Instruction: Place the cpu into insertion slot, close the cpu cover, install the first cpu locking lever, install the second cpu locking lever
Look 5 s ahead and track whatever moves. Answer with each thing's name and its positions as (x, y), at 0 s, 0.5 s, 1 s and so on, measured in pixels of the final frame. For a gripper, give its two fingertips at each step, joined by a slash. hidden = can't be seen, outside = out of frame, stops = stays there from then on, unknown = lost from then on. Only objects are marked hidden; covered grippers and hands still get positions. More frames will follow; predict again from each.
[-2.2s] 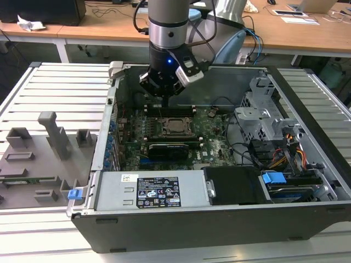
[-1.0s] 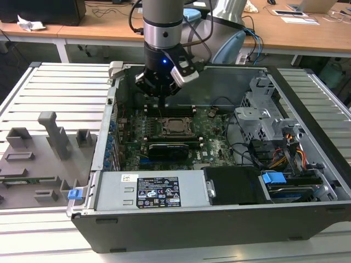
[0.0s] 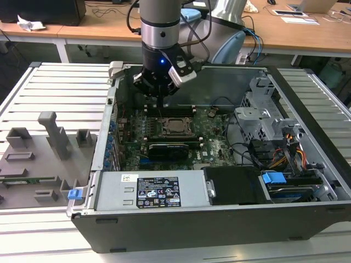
first metal CPU locking lever: (160, 112) (160, 112) (160, 112) (160, 112) (160, 112) (160, 112) (161, 112) (162, 112) (164, 112) (169, 112) (173, 113)
gripper: (159, 107)/(159, 107) (156, 108)/(156, 108) (154, 108)/(153, 108) (152, 107)/(152, 107) (152, 106)/(152, 106) (152, 105)/(152, 105) (156, 105)/(156, 105) (159, 105)/(159, 105) (161, 105)/(161, 105) (164, 106)/(164, 106) (167, 106)/(167, 106)

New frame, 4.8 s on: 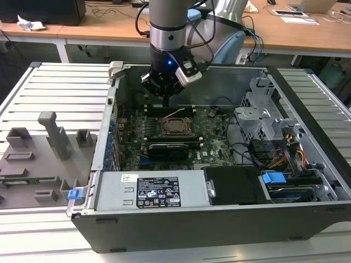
gripper: (166, 106)/(166, 106) (167, 106)/(167, 106) (168, 105)/(167, 105) (170, 106)/(170, 106) (171, 107)/(171, 107) (171, 107)/(171, 107) (171, 108)/(171, 108) (171, 108)/(171, 108) (172, 109)/(172, 109) stops

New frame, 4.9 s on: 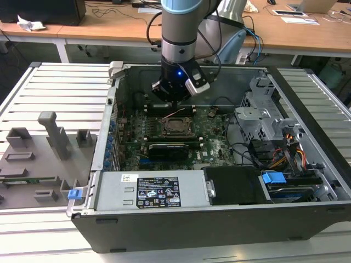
gripper: (174, 111)/(174, 111) (175, 111)/(175, 111) (178, 111)/(178, 111) (181, 115)/(180, 115) stops

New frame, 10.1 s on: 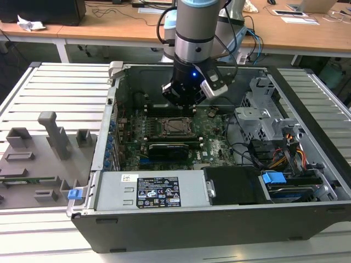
gripper: (184, 116)/(184, 116) (185, 118)/(185, 118) (185, 120)/(185, 120) (185, 121)/(185, 121) (186, 122)/(185, 122) (186, 123)/(186, 123) (186, 124)/(186, 124) (186, 125)/(186, 125) stops

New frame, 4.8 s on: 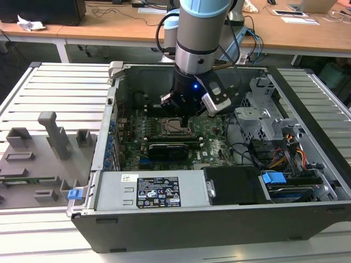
gripper: (184, 126)/(184, 126) (184, 126)/(183, 126) (184, 126)/(183, 126) (183, 126)/(183, 126) (182, 126)/(182, 126) (177, 128)/(177, 128) (174, 131)/(174, 131) (172, 133)/(172, 133) (170, 134)/(170, 134) stops

